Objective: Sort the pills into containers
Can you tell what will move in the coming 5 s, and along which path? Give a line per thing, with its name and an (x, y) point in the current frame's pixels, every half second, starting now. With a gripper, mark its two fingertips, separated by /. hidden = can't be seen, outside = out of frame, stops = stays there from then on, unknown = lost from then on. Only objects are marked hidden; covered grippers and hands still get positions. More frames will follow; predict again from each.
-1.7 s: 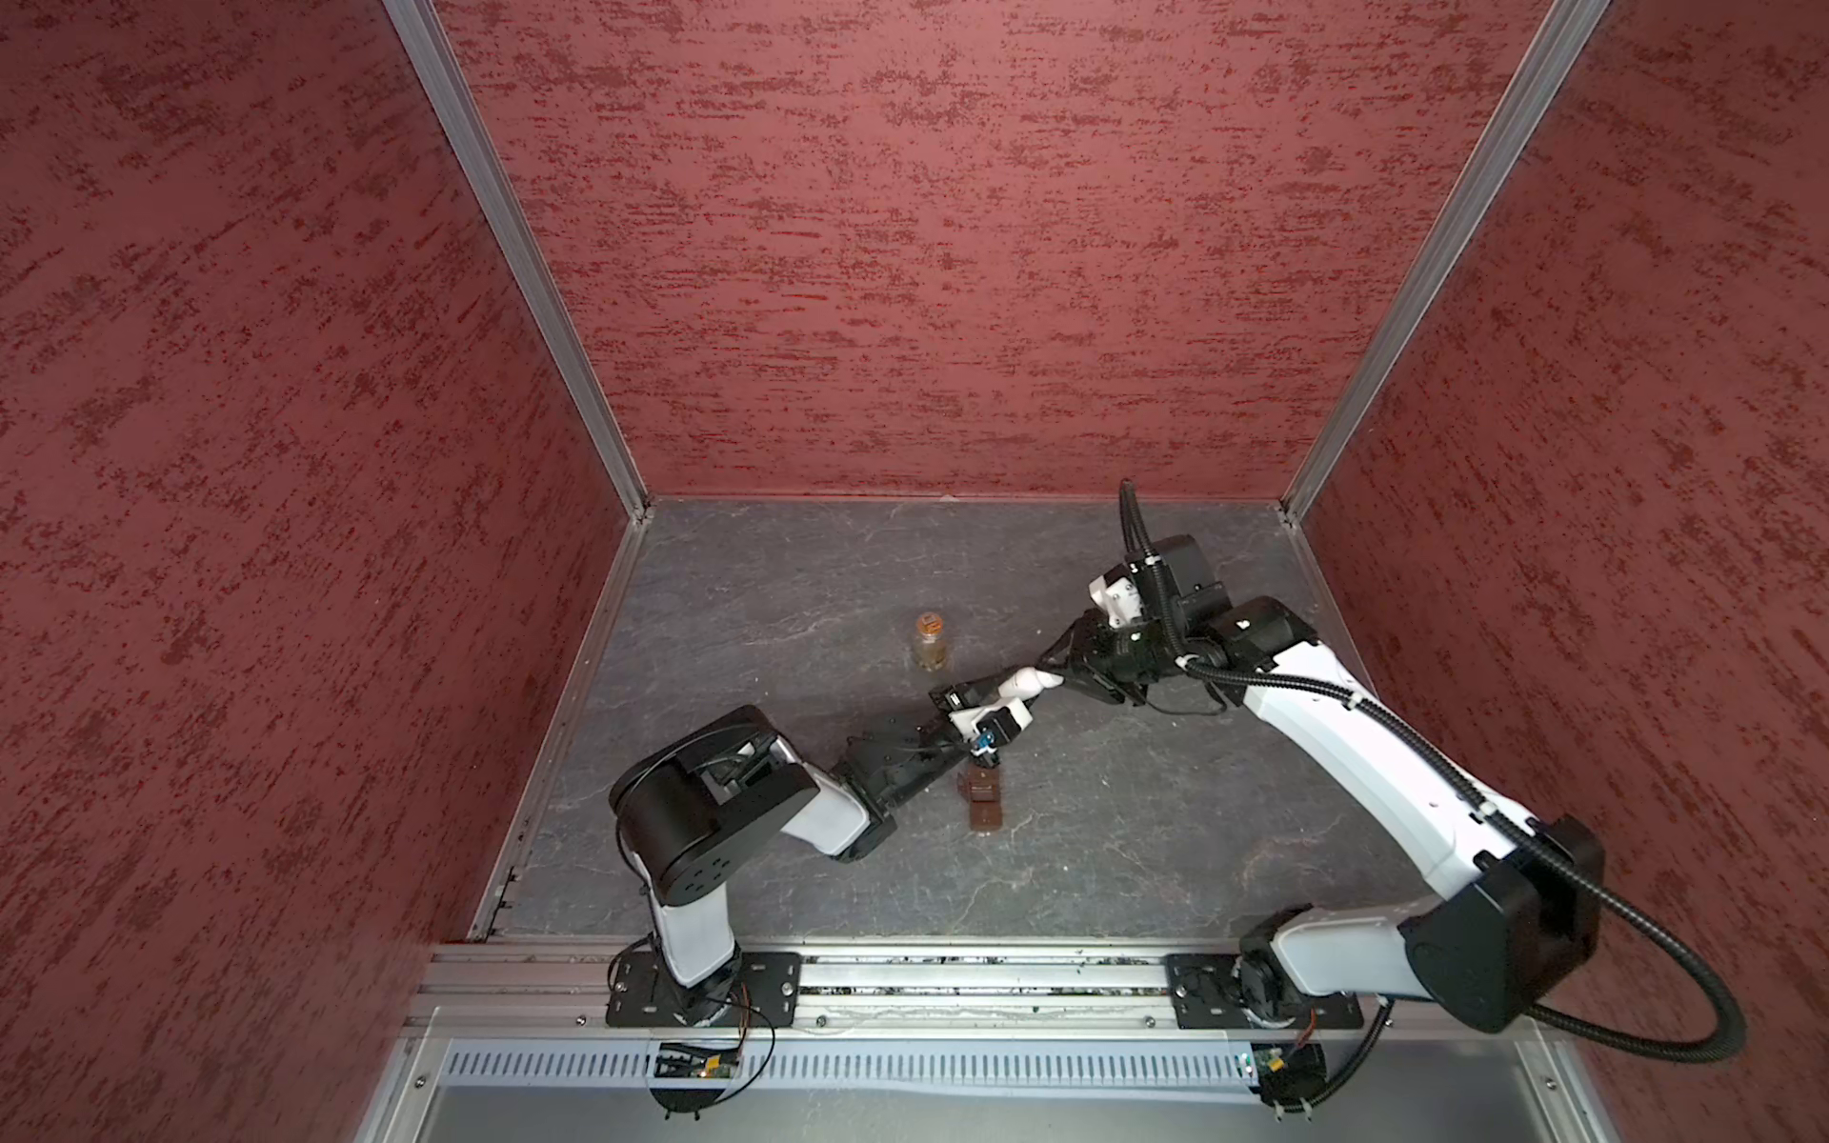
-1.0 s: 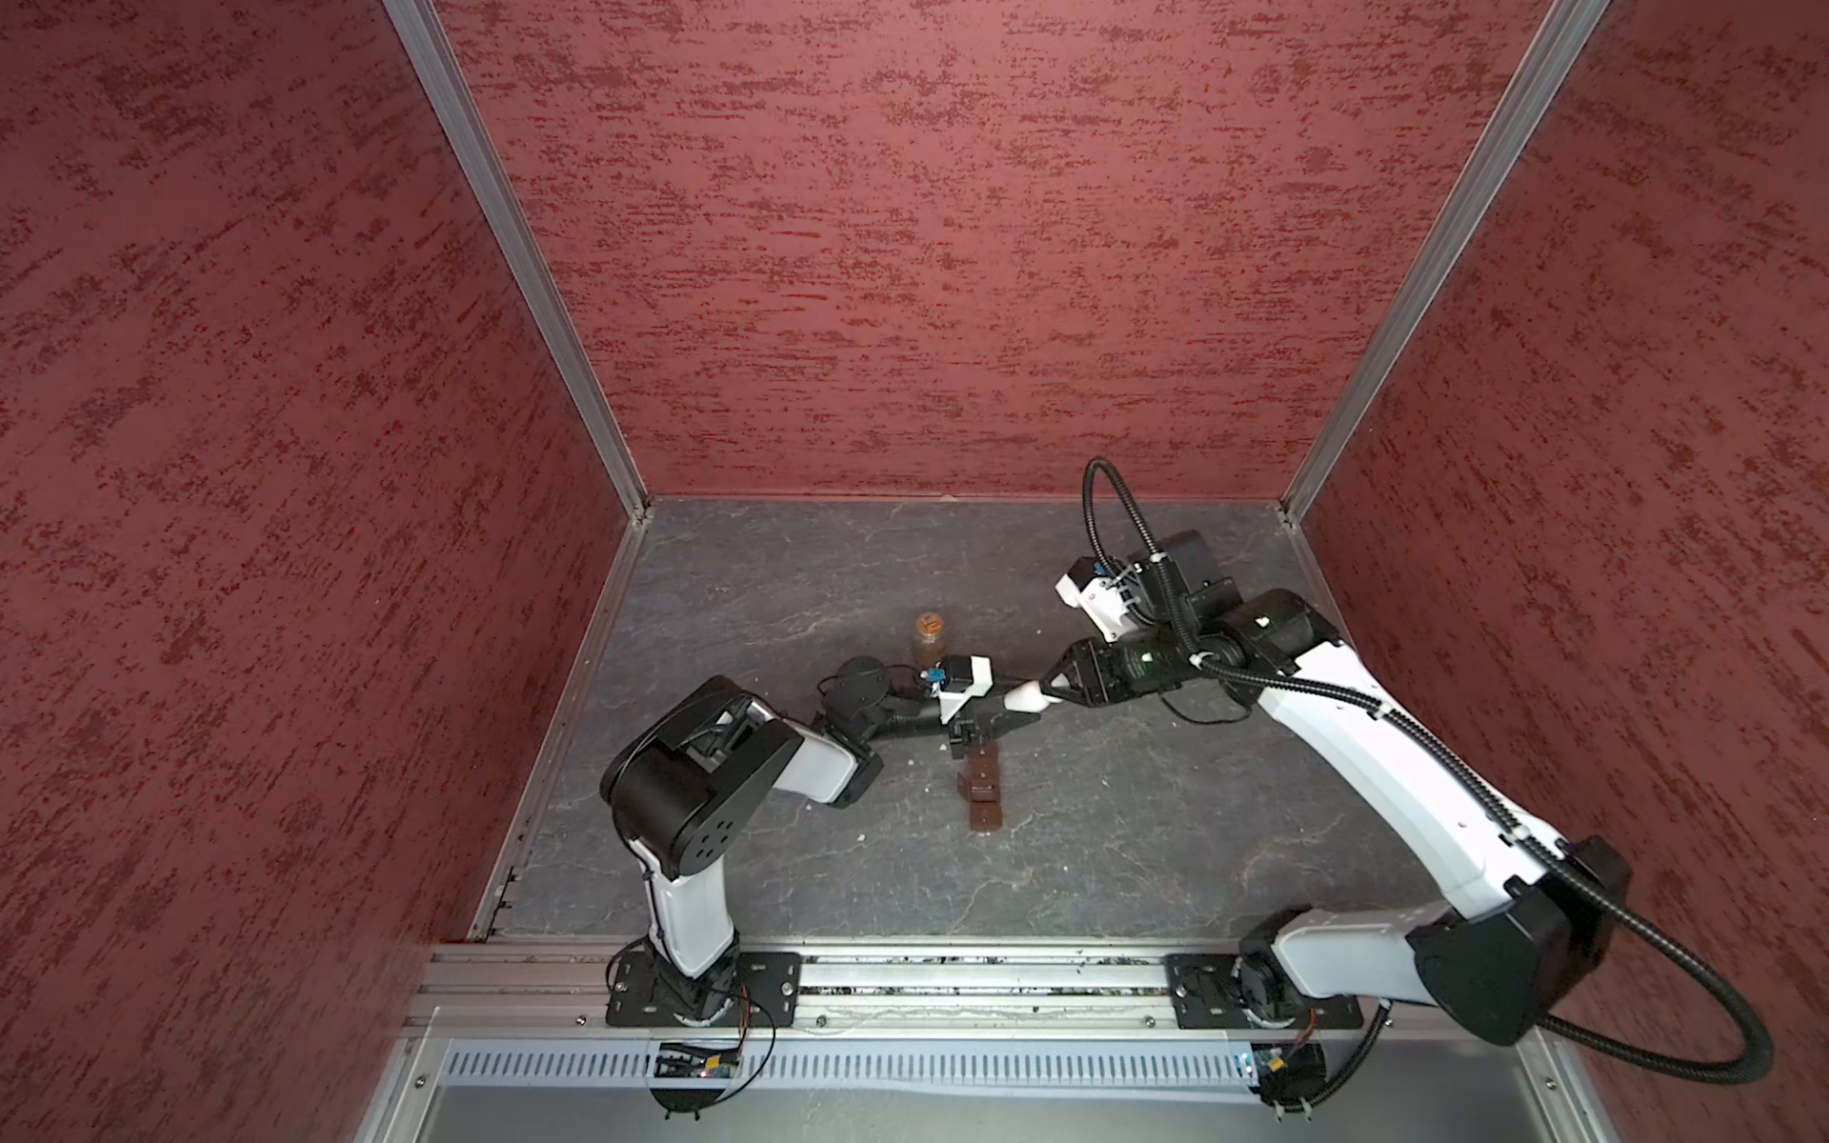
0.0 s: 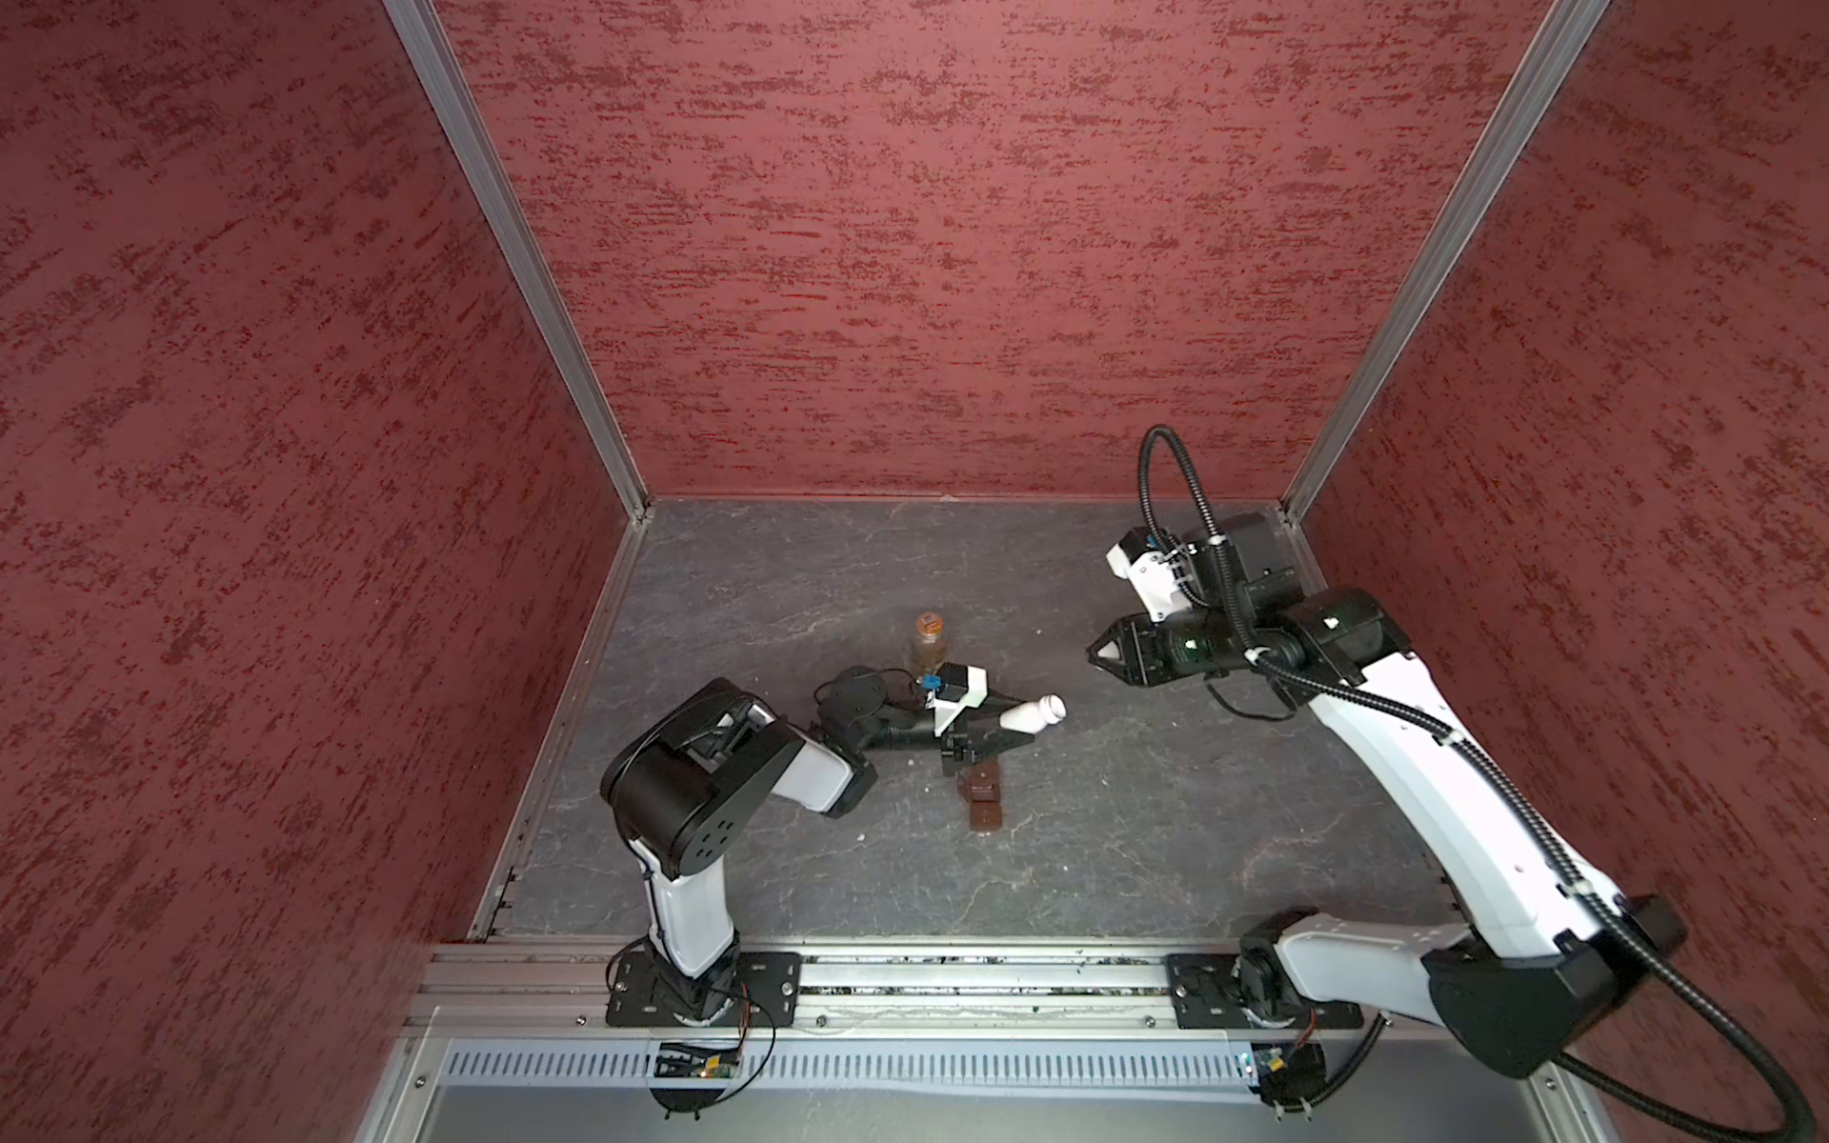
white pill bottle: (1032, 714) (1001, 722) (969, 730) (963, 736) (963, 737) (963, 736) (966, 734) (981, 738) (990, 745) (987, 750) (978, 761)
robot's left gripper: (1029, 707)/(1032, 733) (990, 708)/(997, 737) (961, 721)/(971, 752) (958, 726)/(969, 755) (957, 730)/(968, 759) (953, 726)/(964, 756) (958, 724)/(969, 751) (977, 735)/(986, 759) (983, 740)/(991, 765) (980, 741)/(988, 766) (969, 758)/(976, 783)
robot's right gripper: (1092, 655)/(1111, 651) (1114, 710)/(1135, 712) (1114, 716)/(1135, 720) (1112, 727)/(1133, 731) (1117, 731)/(1139, 734) (1112, 732)/(1149, 738) (1109, 667)/(1139, 675) (1096, 725)/(1113, 731) stops

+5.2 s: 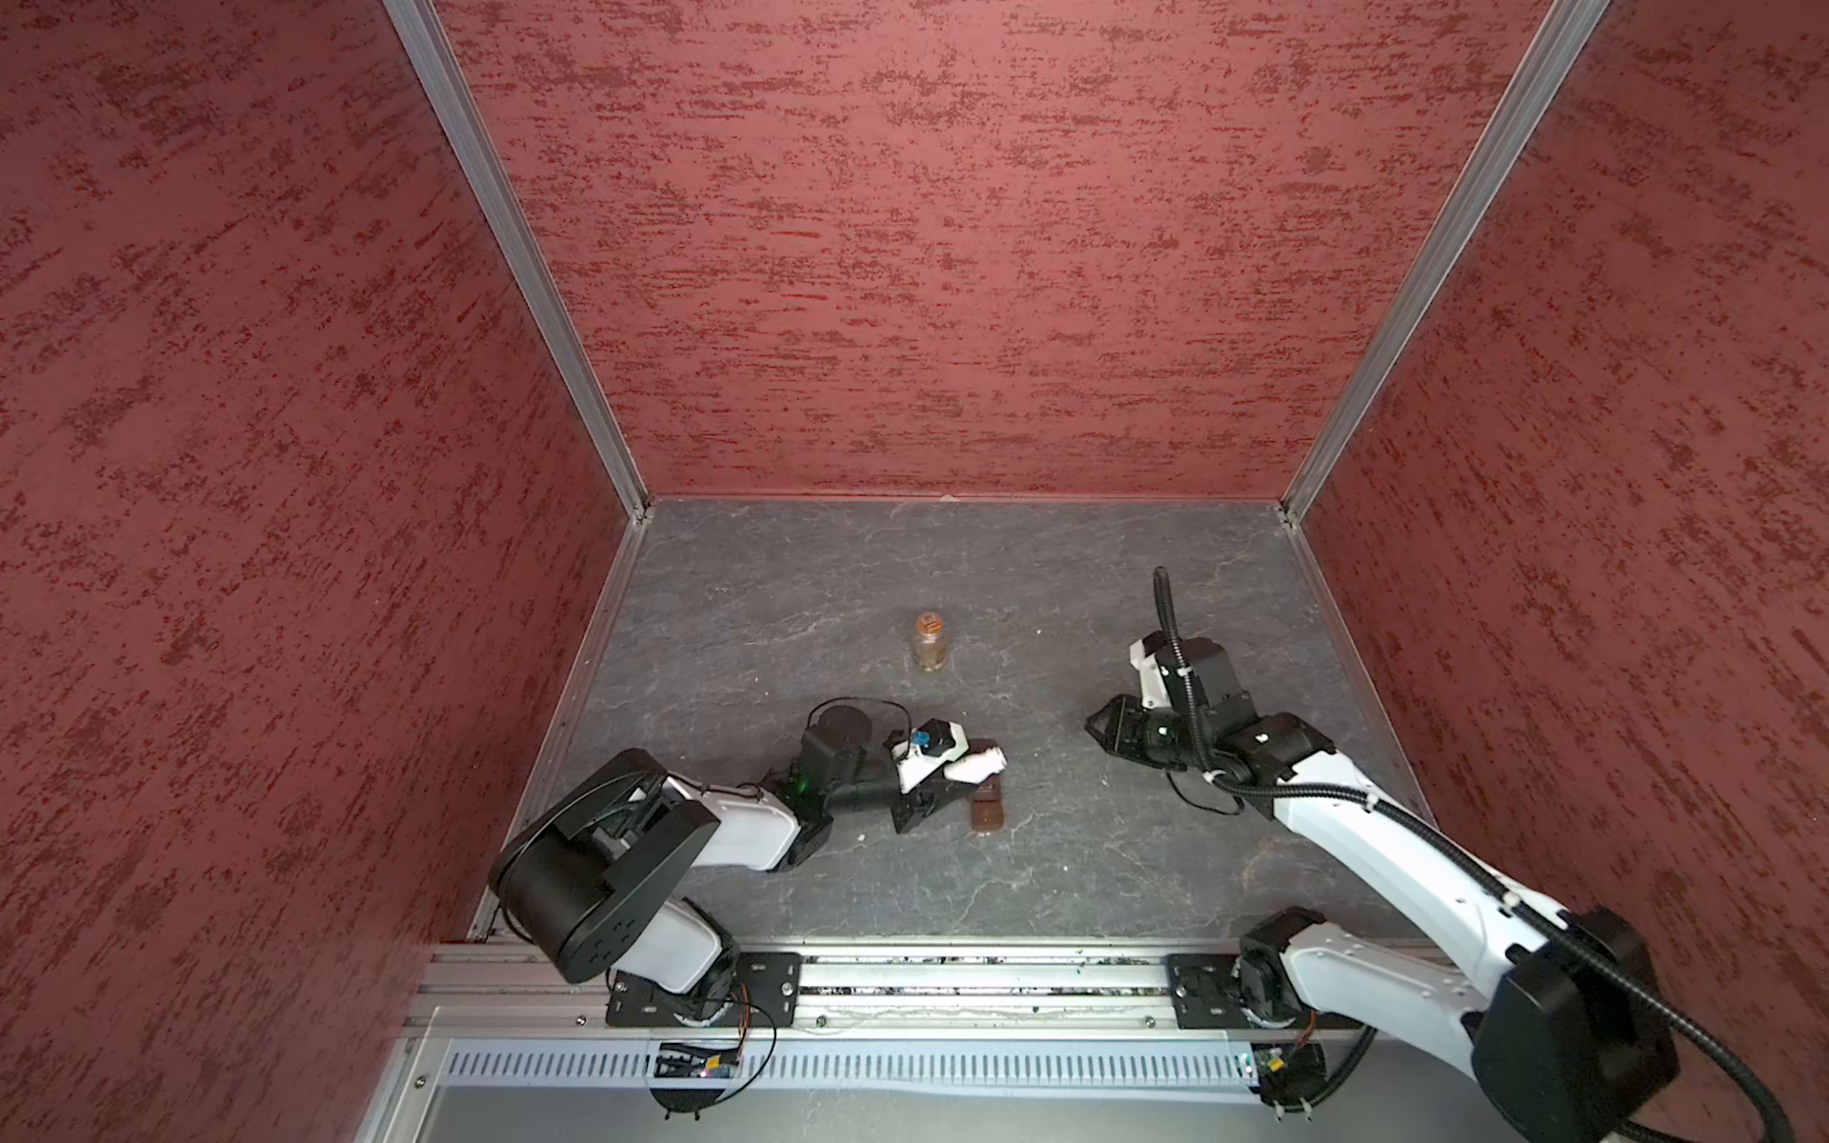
robot's right gripper: (1086, 725)/(1103, 730) (1090, 721)/(1107, 726) (1091, 721)/(1107, 726) (1092, 720)/(1108, 724) (1092, 720)/(1108, 724) (1092, 722)/(1108, 726) (1092, 724)/(1109, 728) (1093, 732)/(1110, 736) (1082, 741)/(1097, 744) (1071, 763)/(1082, 762) (1050, 790)/(1058, 787)

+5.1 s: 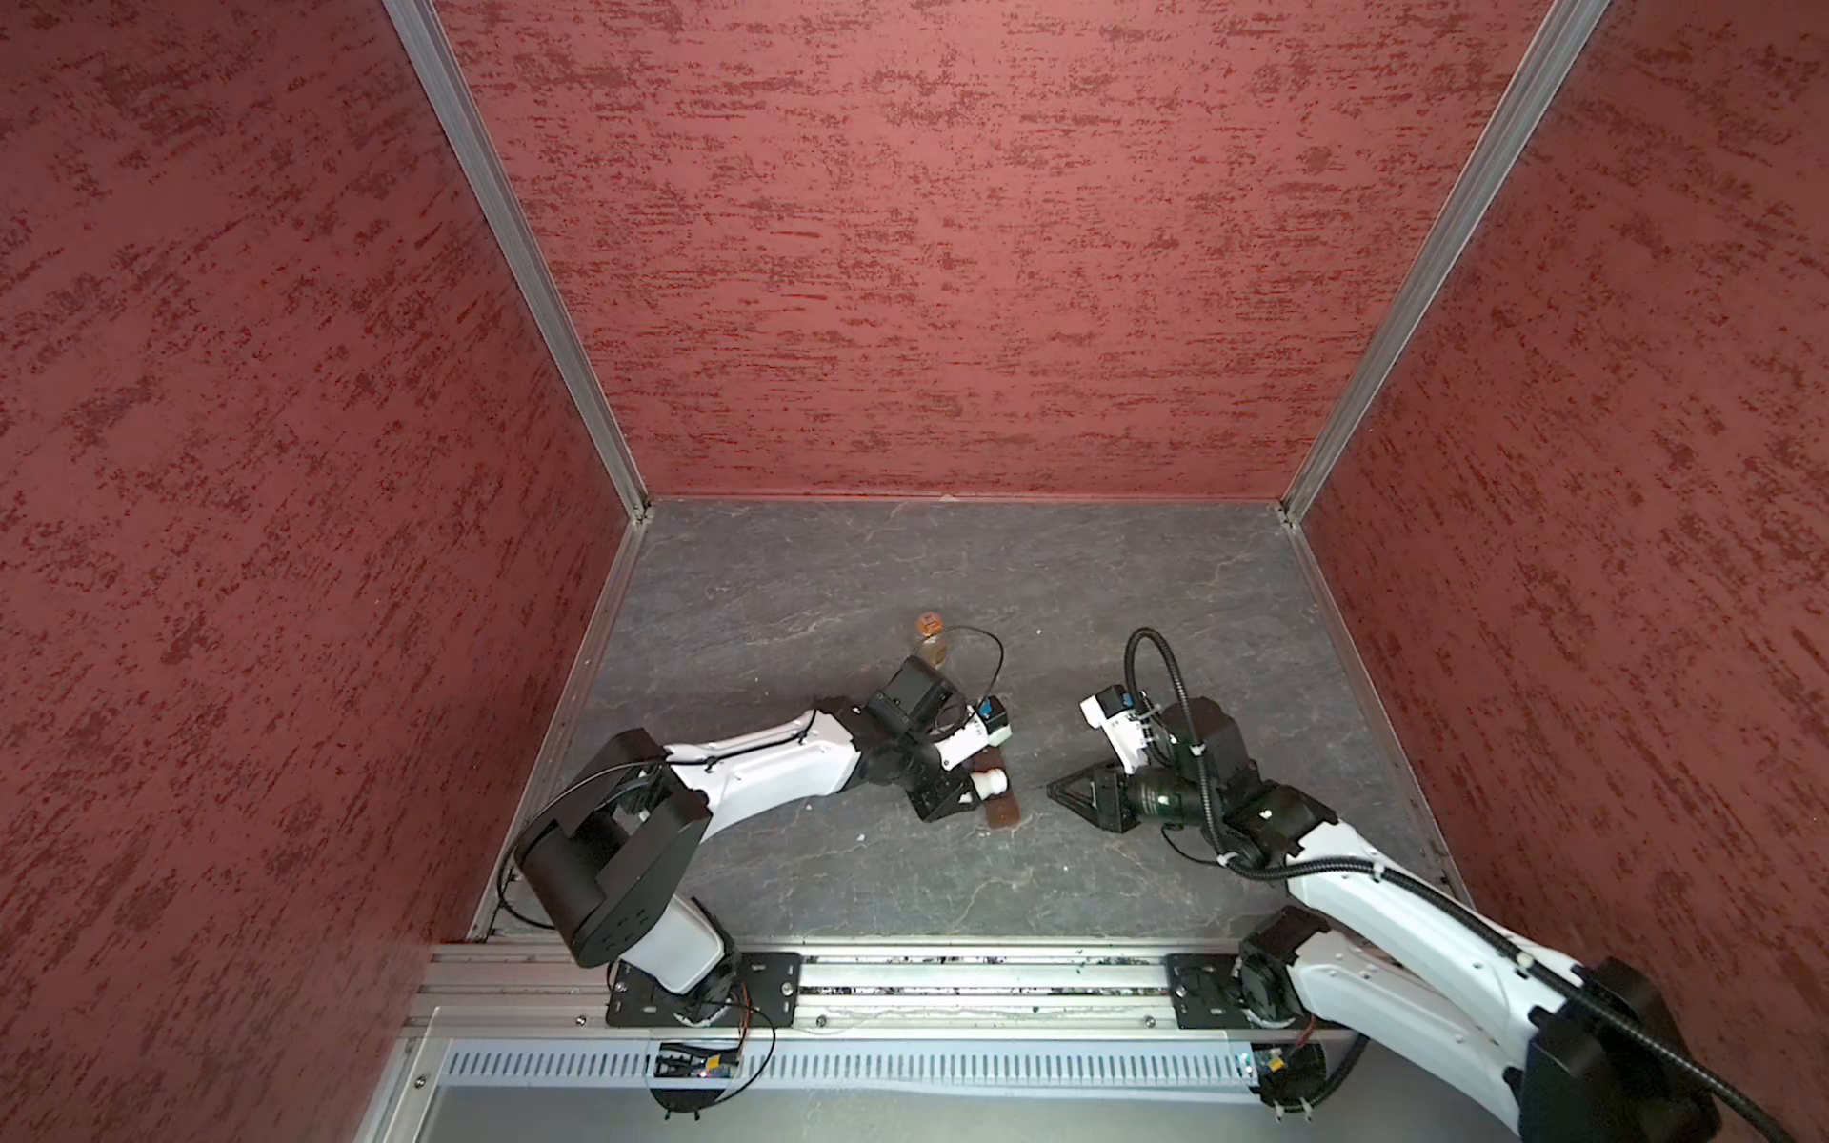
white pill bottle: (983, 783) (980, 780) (977, 783) (983, 780) (983, 780) (977, 780) (977, 778) (979, 761) (989, 721) (1020, 685) (1020, 691)
robot's left gripper: (965, 785)/(976, 804) (962, 782)/(974, 801) (958, 785)/(970, 805) (962, 781)/(974, 801) (960, 783)/(971, 803) (957, 779)/(969, 800) (954, 777)/(966, 798) (960, 765)/(972, 787) (983, 702)/(997, 728) (1016, 663)/(1033, 691) (1013, 689)/(1028, 717)
robot's right gripper: (1047, 791)/(1055, 788) (1043, 791)/(1051, 788) (1043, 792)/(1051, 789) (1043, 792)/(1051, 789) (1043, 792)/(1051, 789) (1044, 792)/(1052, 789) (1046, 783)/(1054, 780) (1050, 755)/(1061, 753) (1095, 705)/(1116, 710) (1120, 701)/(1153, 714) (1120, 721)/(1156, 735)

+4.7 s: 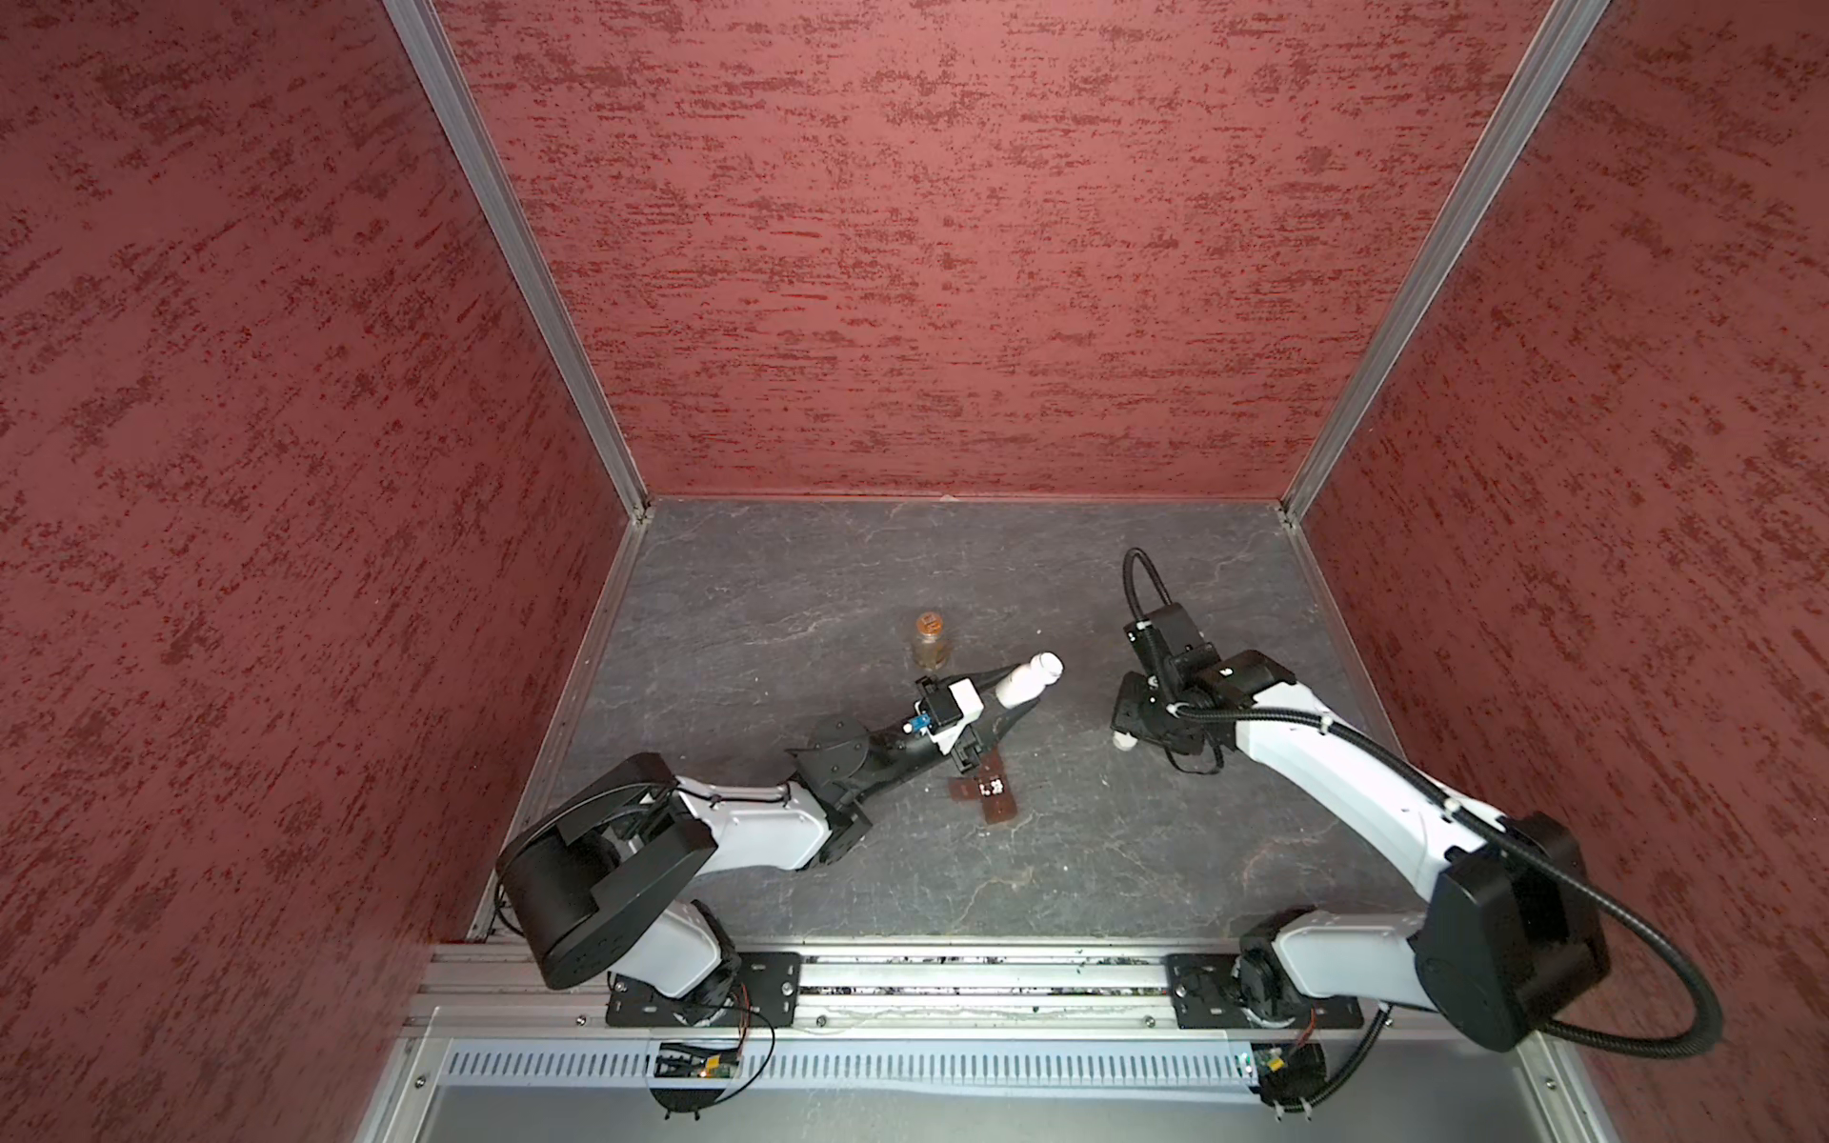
white pill bottle: (1029, 680) (1014, 698) (1002, 712) (1000, 712) (1008, 706) (1044, 677) (1075, 672) stops
white bottle cap: (1123, 737) (1123, 737) (1123, 737) (1123, 737) (1124, 721) (1131, 637) (1125, 652) (1116, 672) stops
robot's left gripper: (1020, 668)/(1036, 696) (1004, 697)/(1018, 725) (995, 701)/(1010, 729) (993, 700)/(1008, 727) (990, 696)/(1006, 724) (1034, 670)/(1047, 697) (1073, 658)/(1081, 686) stops
robot's right gripper: (1121, 713)/(1154, 726) (1118, 728)/(1153, 741) (1113, 728)/(1144, 739) (1115, 730)/(1139, 738) (1118, 730)/(1138, 737) (1128, 609)/(1149, 618) (1118, 643)/(1137, 651) (1112, 664)/(1130, 672) (1104, 668)/(1122, 675) stops

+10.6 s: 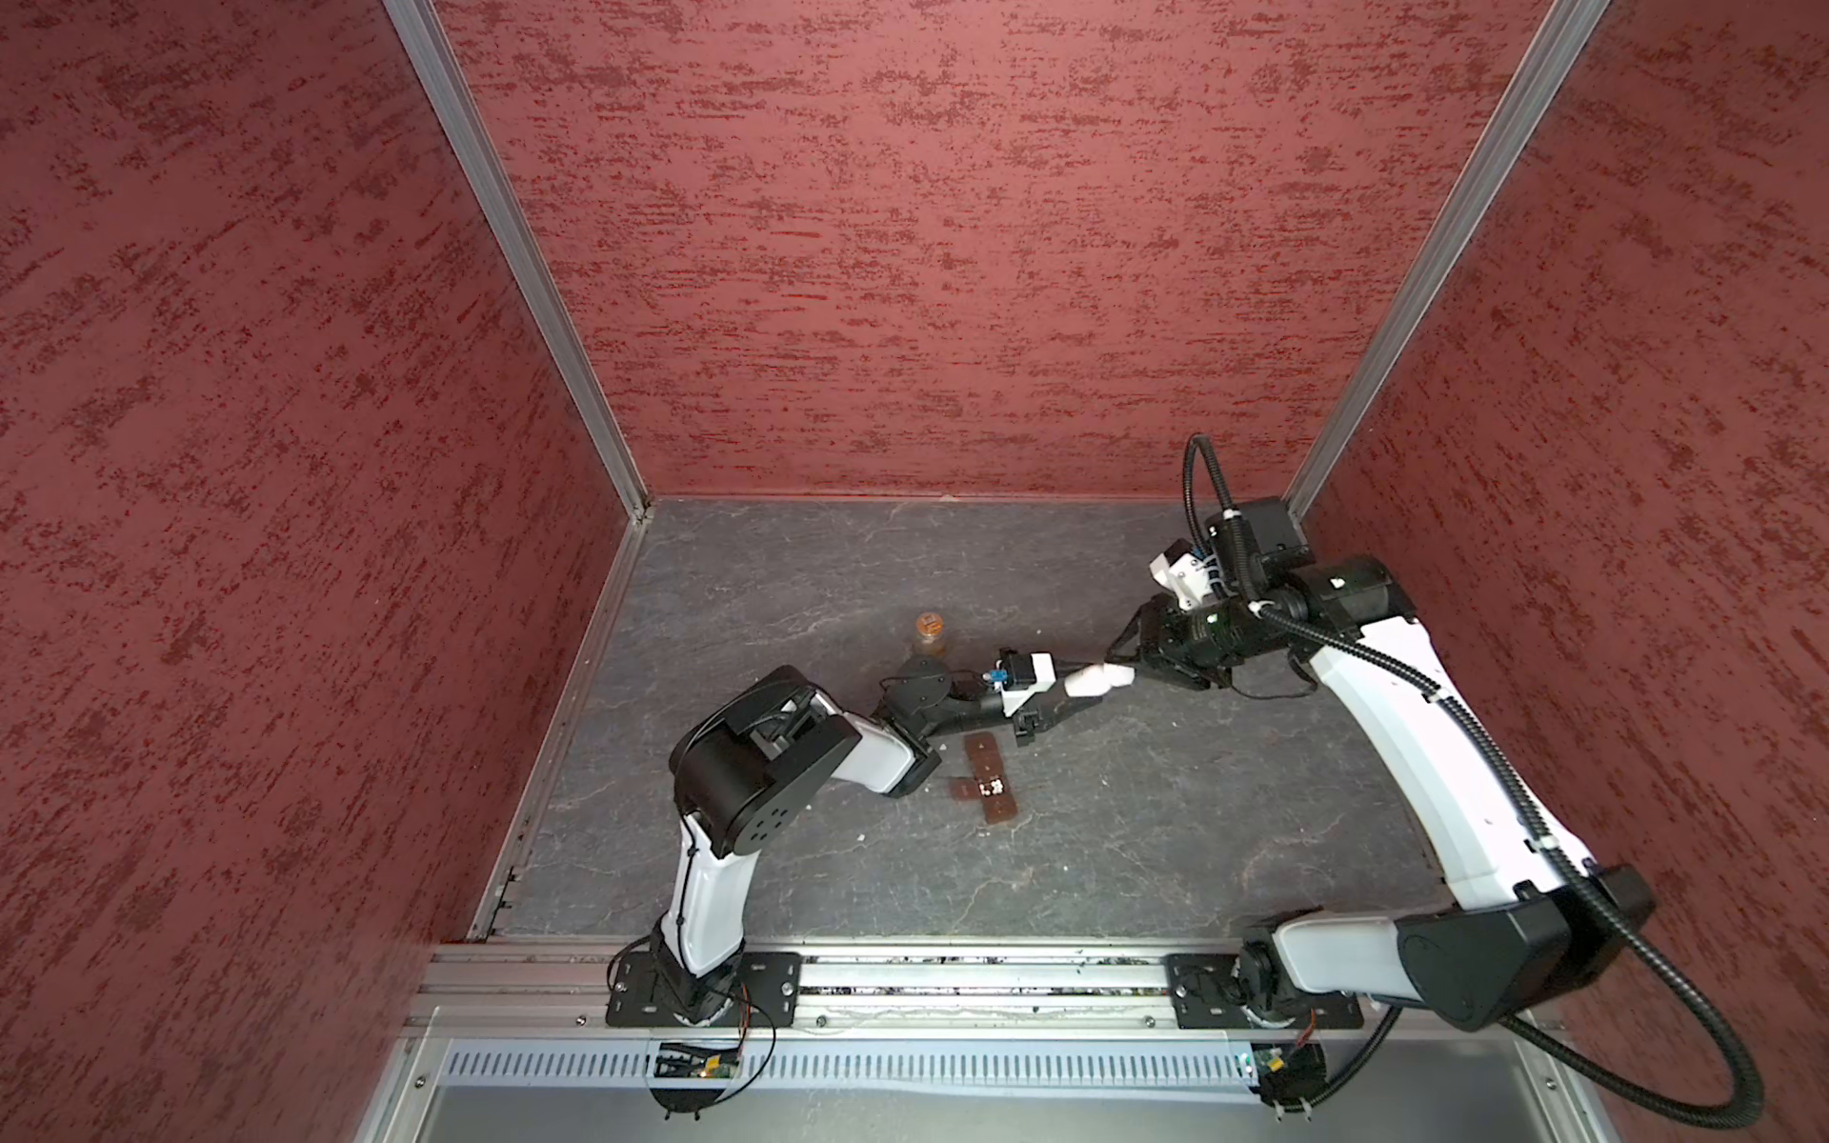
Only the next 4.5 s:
white pill bottle: (1092, 680) (1089, 680) (1087, 680) (1086, 682) (1084, 690) (1083, 692) (1088, 698) (1093, 705) (1064, 683) (1047, 696)
white bottle cap: (1120, 674) (1118, 674) (1115, 674) (1115, 677) (1112, 682) (1112, 683) (1116, 692) (1122, 699) (1089, 673) (1072, 684)
robot's left gripper: (1093, 668)/(1100, 696) (1091, 666)/(1098, 694) (1090, 665)/(1097, 693) (1089, 668)/(1096, 695) (1087, 673)/(1096, 700) (1083, 675)/(1094, 700) (1089, 682)/(1099, 709) (1095, 691)/(1104, 719) (1070, 671)/(1078, 697) (1044, 681)/(1051, 707)
robot's right gripper: (1107, 657)/(1132, 669) (1104, 670)/(1128, 681) (1106, 667)/(1135, 679) (1107, 667)/(1130, 676) (1104, 669)/(1123, 679) (1102, 673)/(1120, 686) (1101, 679)/(1127, 693) (1094, 670)/(1133, 688) (1109, 644)/(1139, 646) (1100, 700)/(1114, 659)

